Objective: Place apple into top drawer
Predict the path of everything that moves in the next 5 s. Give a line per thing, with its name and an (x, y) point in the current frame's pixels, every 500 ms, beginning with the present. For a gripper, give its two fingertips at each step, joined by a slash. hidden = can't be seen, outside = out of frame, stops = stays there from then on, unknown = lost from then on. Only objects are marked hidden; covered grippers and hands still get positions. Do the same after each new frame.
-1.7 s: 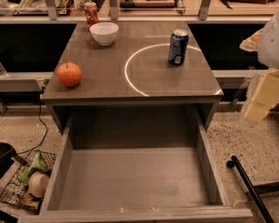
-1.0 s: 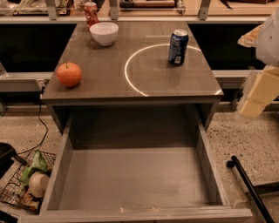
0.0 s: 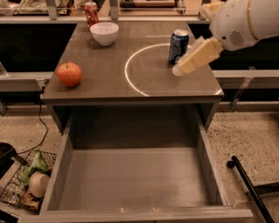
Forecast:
red apple: (69, 74) (69, 74) (69, 74) (69, 74) (69, 74) (69, 74) (69, 74) (69, 74) (68, 74) (67, 75) (61, 78)
robot gripper with yellow fingers: (176, 71)/(202, 10) (148, 61)/(177, 8) (134, 61)/(164, 10) (124, 68)/(151, 19) (110, 77)/(133, 32) (95, 82)/(118, 41) (82, 84)/(104, 46) (70, 85)/(92, 49) (61, 89)/(83, 54) (57, 89)/(74, 63) (54, 88)/(66, 70)

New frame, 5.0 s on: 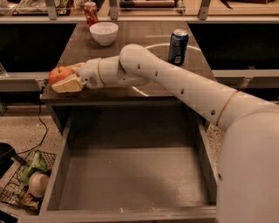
red apple: (61, 78) (60, 79) (62, 76) (70, 77) (86, 88) (107, 109) (127, 130) (135, 142) (140, 151) (143, 153) (146, 156)
robot gripper with yellow fingers: (54, 88)/(66, 70) (53, 88)/(65, 70) (55, 86)/(67, 67) (63, 89)/(75, 68) (78, 100)/(92, 77) (99, 121)/(112, 98) (119, 142)/(131, 119) (128, 154)/(139, 132) (134, 162)/(145, 141) (136, 164)/(147, 143) (139, 166)/(150, 146)

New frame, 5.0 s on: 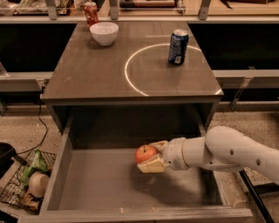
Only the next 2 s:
red apple: (146, 156) (148, 162) stops
robot gripper with yellow fingers: (139, 166)/(150, 146) (141, 172)/(153, 152) (142, 174)/(154, 155) stops

